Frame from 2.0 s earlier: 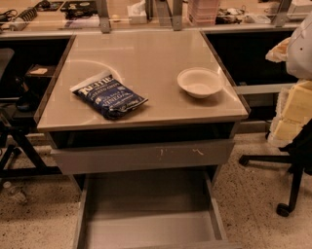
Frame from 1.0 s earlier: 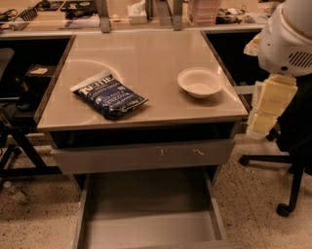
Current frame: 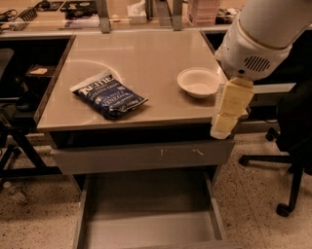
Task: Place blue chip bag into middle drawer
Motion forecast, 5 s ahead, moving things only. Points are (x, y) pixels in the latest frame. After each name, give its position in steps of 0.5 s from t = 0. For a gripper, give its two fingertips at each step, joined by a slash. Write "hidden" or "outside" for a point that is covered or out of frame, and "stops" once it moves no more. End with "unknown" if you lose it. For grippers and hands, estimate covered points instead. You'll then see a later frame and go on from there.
robot gripper with yellow fingers: (219, 136)/(221, 109) (187, 129)/(194, 101) (165, 116)/(175, 91) (158, 106)/(169, 84) (133, 80)/(147, 63) (125, 90)/(137, 71) (120, 93)/(133, 74) (120, 102)/(132, 83) (117, 107)/(128, 88) (111, 108)/(122, 89) (101, 107)/(115, 88)

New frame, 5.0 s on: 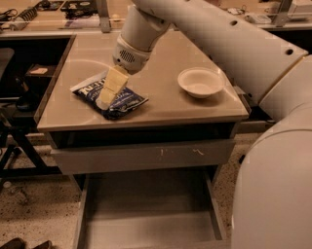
blue chip bag: (108, 95) (108, 95) (108, 95) (108, 95) (108, 95) (107, 92) (106, 92) (107, 89) (107, 86) (114, 98) (120, 109)
robot gripper with yellow fingers: (101, 107)/(115, 88) (98, 109)/(112, 89) (98, 109)/(111, 89) (99, 109)/(113, 90) (102, 113)/(116, 94) (105, 109)/(114, 95) (106, 106)/(112, 96) (108, 103)/(114, 94) (111, 100)/(116, 91) (117, 113)/(122, 104) (124, 126)/(129, 117)

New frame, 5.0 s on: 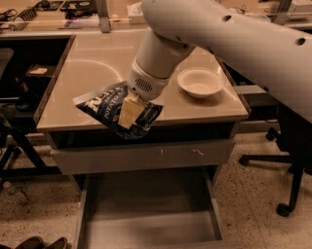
blue chip bag: (120, 109) (121, 114) (126, 130) (131, 159) (133, 166) (135, 174) (139, 187) (139, 190) (137, 200) (135, 209) (134, 213)
robot gripper with yellow fingers: (124, 126)/(129, 117) (125, 131)/(130, 123) (128, 148)/(133, 139) (132, 178)/(137, 168) (134, 185)/(139, 174) (135, 192)/(141, 182) (138, 202)/(143, 194) (137, 205)/(142, 197) (135, 213)/(140, 206) (133, 222)/(138, 215) (133, 225)/(137, 219)

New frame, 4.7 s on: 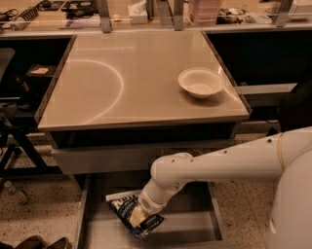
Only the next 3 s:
robot gripper with yellow fingers: (133, 225)/(137, 218) (133, 226)/(137, 219) (133, 227)/(137, 220) (134, 226)/(139, 220) (135, 226)/(139, 219) (134, 226)/(141, 215) (134, 227)/(142, 211)

